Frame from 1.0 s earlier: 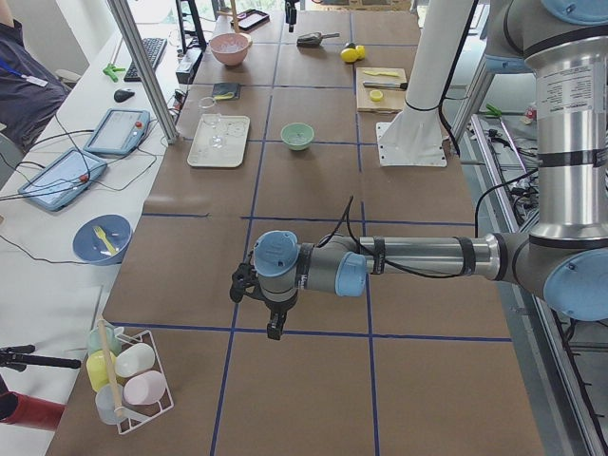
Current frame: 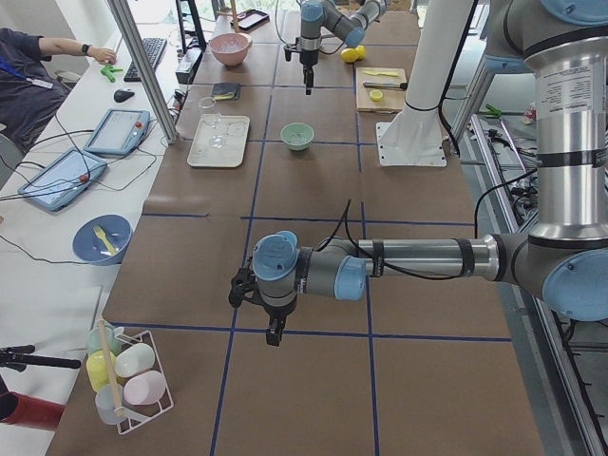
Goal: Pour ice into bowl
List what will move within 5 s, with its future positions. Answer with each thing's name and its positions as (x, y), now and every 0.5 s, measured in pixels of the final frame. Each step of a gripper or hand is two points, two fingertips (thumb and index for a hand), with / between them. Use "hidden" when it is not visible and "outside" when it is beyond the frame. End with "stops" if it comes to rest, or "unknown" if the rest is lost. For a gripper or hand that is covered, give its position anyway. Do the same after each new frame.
green bowl: (297, 136) (297, 136) (297, 136) (299, 137) (300, 137) (300, 132) (297, 112) (296, 95) (299, 82) (301, 71) (301, 72)
green-handled stick tool: (115, 63) (101, 43) (88, 25) (92, 31) (97, 38) (100, 42) stops
hand on the right: (106, 62)/(114, 63) (96, 44)/(102, 44) (85, 28)/(90, 28) outside outside outside outside outside outside outside outside
robot's left gripper: (277, 338)/(287, 305) (278, 338)/(287, 305) (278, 339)/(287, 306) (278, 339)/(287, 307) (278, 340)/(288, 307) (279, 341)/(288, 308) (280, 341)/(289, 308) (279, 341)/(289, 308) (278, 341)/(288, 308) (276, 350)/(287, 317) (276, 357)/(287, 324)
robot's right gripper: (308, 97)/(306, 87) (303, 115)/(302, 104) (296, 128)/(296, 118) (299, 128)/(299, 125) (301, 130)/(301, 126) (299, 126)/(299, 125) (296, 107)/(296, 107) (294, 84)/(293, 83) (298, 68)/(298, 67) stops

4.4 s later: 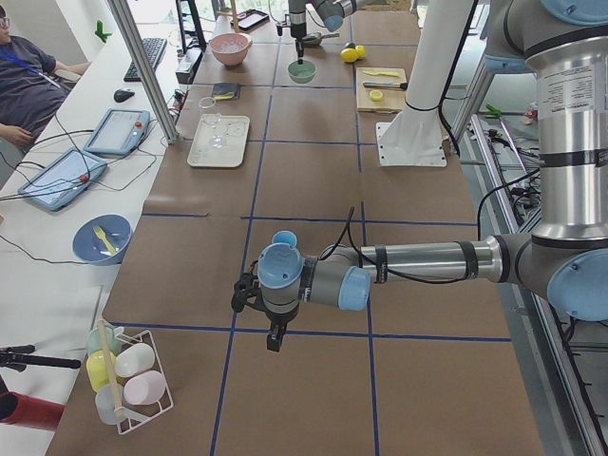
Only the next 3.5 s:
robot's left gripper: (277, 347)/(287, 314) (276, 357)/(287, 323) (276, 355)/(287, 322) (275, 354)/(286, 321) (274, 348)/(285, 316) (279, 337)/(289, 304) (278, 332)/(288, 300) (281, 326)/(290, 293)
robot's right gripper: (302, 64)/(301, 63) (301, 66)/(301, 66) (298, 65)/(298, 64) (294, 58)/(292, 51) (289, 33)/(286, 25) (301, 8)/(298, 0) (309, 6)/outside (307, 7)/outside

